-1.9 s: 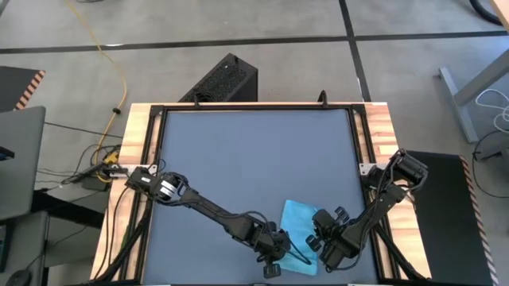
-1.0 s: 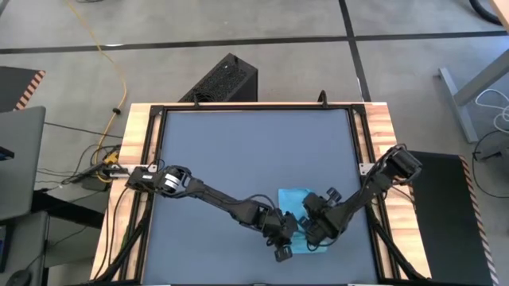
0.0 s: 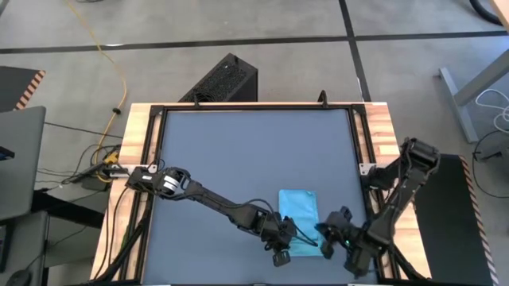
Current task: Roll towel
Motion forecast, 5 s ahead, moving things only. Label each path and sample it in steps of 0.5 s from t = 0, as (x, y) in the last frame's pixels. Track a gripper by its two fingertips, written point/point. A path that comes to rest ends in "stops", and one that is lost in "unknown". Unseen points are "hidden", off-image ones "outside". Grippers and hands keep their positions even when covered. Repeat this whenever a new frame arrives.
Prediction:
robot's left gripper: (290, 247)/(290, 247) (290, 247)/(290, 247) (290, 248)/(290, 248) (291, 247)/(291, 247) (293, 250)/(293, 250) (292, 251)/(292, 251) (290, 258)/(290, 258) (290, 257)/(290, 257) (290, 258)/(290, 258) (287, 262)/(287, 262) (288, 264)/(288, 264)
robot's right gripper: (314, 227)/(316, 224) (315, 242)/(316, 239) (307, 255)/(308, 251) (306, 263)/(307, 250) (319, 250)/(321, 234) (314, 256)/(318, 241) (315, 258)/(318, 248) (314, 255)/(316, 248) (309, 257)/(312, 244) (316, 261)/(317, 260) (319, 266)/(319, 265)

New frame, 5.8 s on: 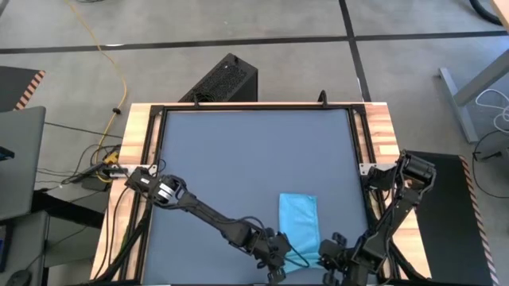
robot's left gripper: (284, 264)/(285, 266) (284, 266)/(284, 273) (276, 265)/(274, 271) (285, 267)/(283, 273) (280, 260)/(278, 266) (275, 257)/(274, 264) (277, 267)/(277, 267) (277, 269)/(277, 269) (282, 269)/(282, 269) (290, 272)/(290, 272) (290, 275)/(290, 275)
robot's right gripper: (318, 266)/(319, 263) (317, 262)/(318, 259) (313, 258)/(314, 255) (307, 268)/(308, 265) (306, 267)/(307, 264) (305, 268)/(306, 265) (306, 267)/(307, 265) (314, 263)/(316, 256) (315, 261)/(317, 250) (315, 281)/(314, 270) (308, 266)/(308, 258)

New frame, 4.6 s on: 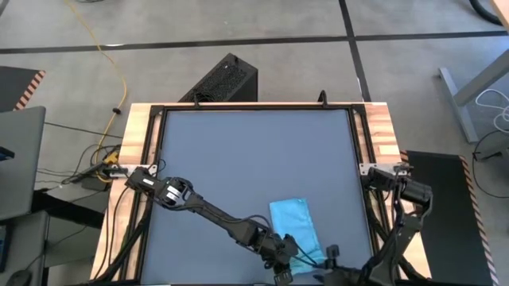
robot's left gripper: (291, 272)/(291, 272) (290, 275)/(290, 275) (288, 272)/(288, 272) (286, 272)/(286, 272) (285, 274)/(285, 274) (285, 274)/(285, 274) (288, 273)/(288, 279) outside (295, 275)/(297, 283) (292, 270)/(293, 279) (291, 259)/(293, 268)
robot's right gripper: (313, 277)/(312, 267) (308, 265)/(307, 257) (315, 270)/(314, 262) (315, 265)/(314, 257) (314, 263)/(314, 255) (314, 257)/(314, 255) stops

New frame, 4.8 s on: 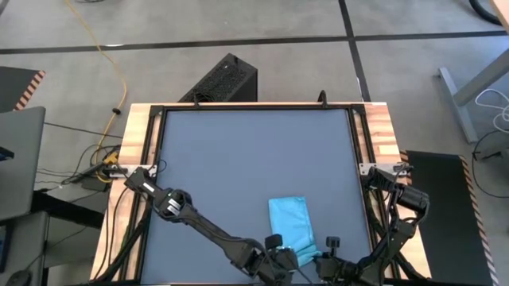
light blue towel: (293, 232) (294, 232) (298, 231) (306, 226) (308, 223) (308, 223) (308, 223) (308, 223) (306, 211) (301, 200) (298, 193)
robot's left gripper: (293, 263)/(295, 272) (290, 255)/(292, 263) (280, 239)/(283, 247) (279, 237)/(282, 245) (276, 233)/(278, 241) (275, 236)/(277, 244) (286, 249)/(287, 258) (305, 254)/(305, 263) (302, 255)/(303, 264) (298, 253)/(299, 262) (297, 247)/(299, 256)
robot's right gripper: (314, 257)/(314, 256) (314, 257)/(314, 255) (318, 247)/(319, 246) (324, 258)/(329, 247) (318, 236)/(327, 221) (309, 222)/(319, 211) (313, 214)/(322, 205) (311, 218)/(319, 208) (310, 203)/(318, 194) (299, 184)/(307, 176) (300, 188)/(308, 179)

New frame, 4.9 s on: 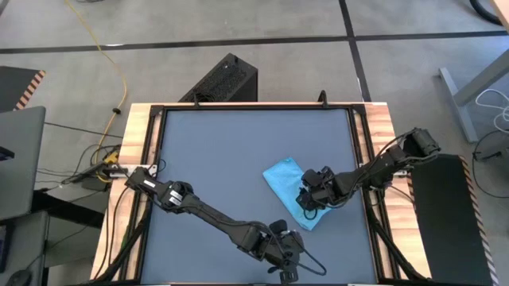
light blue towel: (297, 193) (299, 193) (301, 192) (301, 192) (301, 192) (296, 193) (292, 193) (292, 193) (287, 193) (281, 192) (281, 192)
robot's left gripper: (298, 250)/(300, 259) (296, 247)/(298, 255) (298, 248)/(300, 256) (293, 250)/(296, 259) (289, 250)/(292, 259) (287, 251)/(289, 260) (287, 251)/(289, 260) (287, 251)/(289, 260) (285, 250)/(288, 259) (282, 248)/(284, 256) (285, 239)/(288, 248)
robot's right gripper: (298, 188)/(306, 179) (316, 187)/(326, 179) (316, 186)/(326, 179) (311, 180)/(321, 173) (298, 186)/(308, 179) (292, 188)/(301, 180) (280, 186)/(288, 179) (280, 189)/(288, 181) (269, 189)/(276, 183) (258, 189)/(265, 181) (287, 184)/(294, 174)

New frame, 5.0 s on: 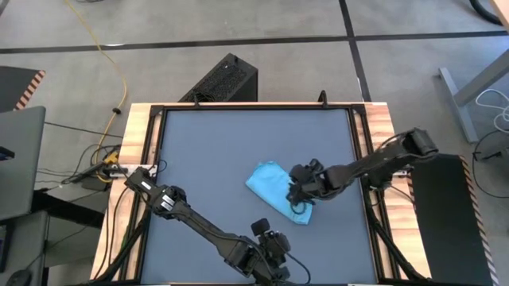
light blue towel: (281, 192) (281, 192) (281, 192) (281, 192) (281, 192) (282, 191) (278, 182) (279, 165) (284, 152) (283, 158) (281, 168)
robot's left gripper: (285, 239)/(288, 248) (286, 237)/(290, 246) (288, 237)/(291, 245) (287, 239)/(291, 247) (286, 238)/(290, 247) (282, 237)/(286, 245) (264, 224)/(269, 231) (251, 228)/(256, 235) (249, 227)/(254, 234) (246, 234)/(252, 240) (247, 234)/(252, 241)
robot's right gripper: (287, 184)/(294, 174) (314, 212)/(313, 198) (316, 213)/(311, 203) (310, 203)/(306, 192) (312, 207)/(310, 198) (313, 200)/(313, 200) (300, 182)/(300, 181) (296, 95)/(297, 94) (310, 119)/(311, 118) (318, 175)/(318, 175) (309, 177)/(310, 176)

